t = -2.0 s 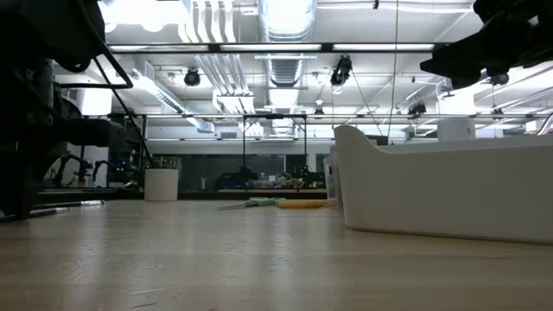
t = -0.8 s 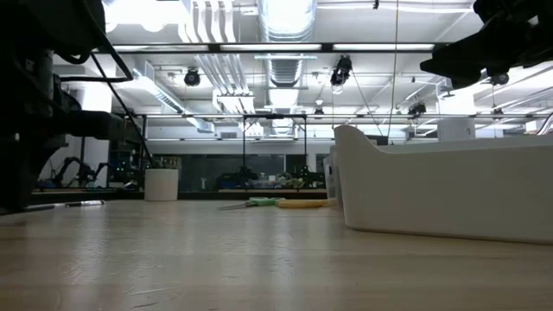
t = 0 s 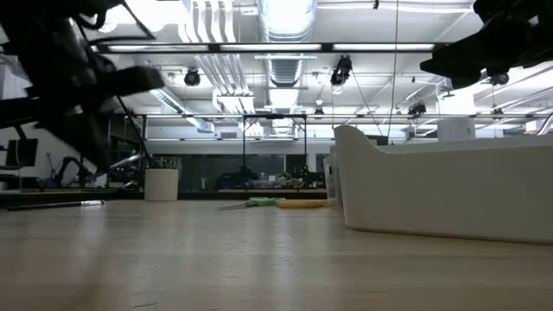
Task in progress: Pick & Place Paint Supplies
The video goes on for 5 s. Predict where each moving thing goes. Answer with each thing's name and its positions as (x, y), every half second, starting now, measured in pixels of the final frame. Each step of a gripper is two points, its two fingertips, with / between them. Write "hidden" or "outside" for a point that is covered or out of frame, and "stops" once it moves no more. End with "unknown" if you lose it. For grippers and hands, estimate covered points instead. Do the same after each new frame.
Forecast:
thin black paintbrush: (112, 167) (213, 90) (261, 37) (326, 20) (402, 37) (457, 92) (441, 109) hidden hidden hidden hidden
robot's left gripper: (107, 169)/(107, 169) (205, 99)/(205, 99) (268, 27)/(268, 27) outside (404, 36)/(404, 36) (409, 119)/(409, 119) (403, 126)/(403, 126) (402, 126)/(408, 123) (368, 106)/(385, 100) (234, 101)/(253, 104) (148, 113)/(169, 120)

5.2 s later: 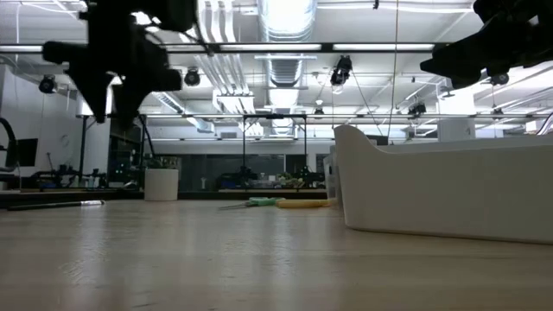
black paintbrush with wide silver ferrule: (57, 206) (57, 206) (57, 206) (57, 206) (58, 206) (60, 206) (62, 206) (64, 206) (69, 204) (77, 201) (84, 199)
robot's left gripper: (106, 122)/(128, 130) (76, 154)/(99, 160) (84, 174)/(104, 180) (79, 195)/(98, 200) (82, 203)/(100, 207) (85, 205)/(99, 208) (91, 207)/(97, 208) (92, 207)/(97, 208) (95, 207)/(96, 207) (99, 205)/(99, 205) (107, 199)/(107, 199)

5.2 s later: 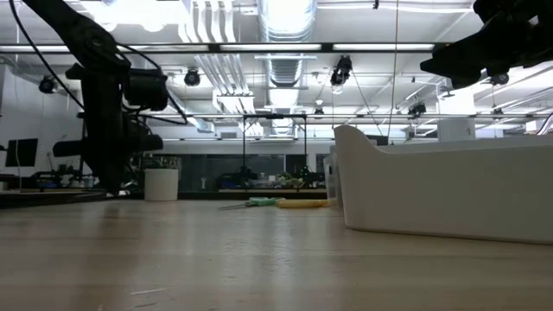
black paintbrush with wide silver ferrule: (87, 198) (134, 170) (203, 112) (274, 76) (345, 48) (381, 75) (417, 102) (427, 111) hidden hidden hidden
robot's left gripper: (113, 195)/(114, 195) (150, 171)/(150, 171) (218, 99)/(218, 99) (272, 32)/(272, 32) (360, 2)/(360, 1) (413, 15)/(413, 15) (431, 78)/(431, 78) (434, 92)/(435, 91) (432, 95)/(441, 82) (419, 33)/(425, 16) outside

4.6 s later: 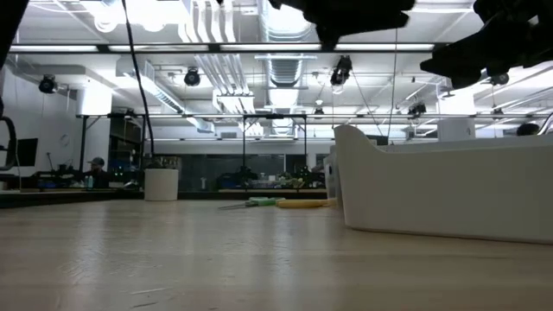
robot's left gripper: (407, 21)/(411, 5) outside (220, 14)/(211, 1) (160, 30)/(146, 22) (173, 47)/(166, 35) (155, 21)/(142, 6) (147, 29)/(134, 14) (149, 40)/(137, 27) (150, 48)/(137, 36) (150, 49)/(137, 37) (150, 61)/(137, 50)

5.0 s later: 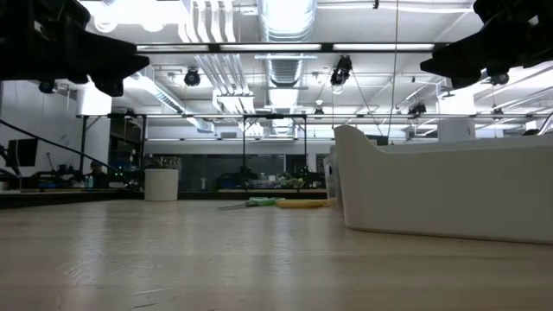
robot's left gripper: (150, 61)/(137, 50) (150, 62)/(137, 51) (150, 62)/(137, 51) (150, 62)/(137, 51) (150, 62)/(137, 51) (150, 62)/(137, 51) (149, 75)/(136, 66) (140, 114)/(125, 109) (138, 119)/(123, 114) stops
robot's right gripper: (430, 59)/(420, 68) (430, 59)/(420, 68) (430, 59)/(420, 68) (430, 59)/(420, 68) (430, 58)/(419, 67) (422, 47)/(415, 57) (400, 66)/(404, 71) (392, 107)/(393, 109) (383, 137)/(378, 137) (387, 163)/(382, 164) (396, 183)/(389, 184)

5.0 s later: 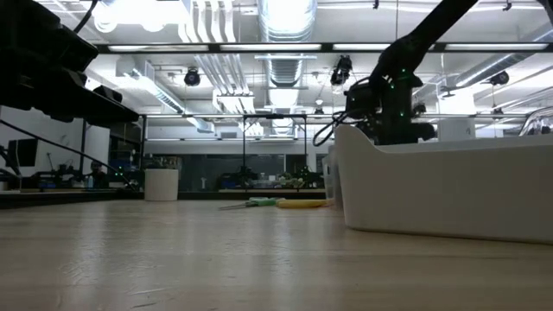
translucent paint bottle: (339, 177) (339, 177) (339, 177) (339, 177) (339, 177) (339, 177) (339, 177) (338, 177) (333, 176) (326, 176) (325, 176)
robot's right gripper: (396, 183)/(389, 184) (394, 194)/(387, 194) (386, 173)/(377, 173) (400, 186)/(384, 185) (393, 182)/(377, 180) (398, 195)/(380, 194) (400, 202)/(382, 202) (400, 207)/(382, 206) (400, 211)/(383, 210) (397, 211)/(382, 211) (394, 211)/(388, 211)

